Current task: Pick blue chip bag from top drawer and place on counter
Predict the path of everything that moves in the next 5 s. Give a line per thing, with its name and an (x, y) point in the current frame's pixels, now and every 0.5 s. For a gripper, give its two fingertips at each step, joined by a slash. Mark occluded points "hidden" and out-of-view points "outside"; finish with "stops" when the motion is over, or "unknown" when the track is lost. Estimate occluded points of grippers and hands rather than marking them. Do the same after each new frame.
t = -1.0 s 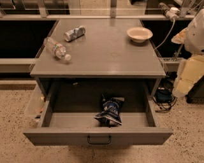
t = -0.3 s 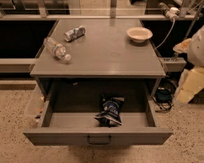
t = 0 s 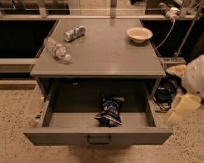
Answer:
robot gripper: (169, 124)/(167, 70) (143, 136)/(148, 94) (132, 135)/(140, 98) (128, 127)/(138, 92) (125, 120)/(135, 87) (119, 121)/(131, 89) (113, 122)/(127, 92) (110, 122)/(124, 95) (108, 122)/(121, 98) (109, 117)/(119, 101) (110, 115)/(117, 102)

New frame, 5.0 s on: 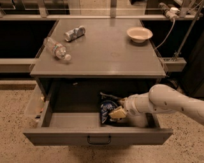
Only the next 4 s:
blue chip bag: (112, 108) (116, 102) (120, 97) (119, 89) (108, 79) (98, 68) (88, 61) stops
robot gripper: (110, 115)/(117, 102) (115, 109)/(122, 95) (119, 103)/(127, 88) (120, 96)/(126, 79) (110, 84)/(115, 68) (101, 73)/(104, 58) (90, 65)/(94, 51) stops

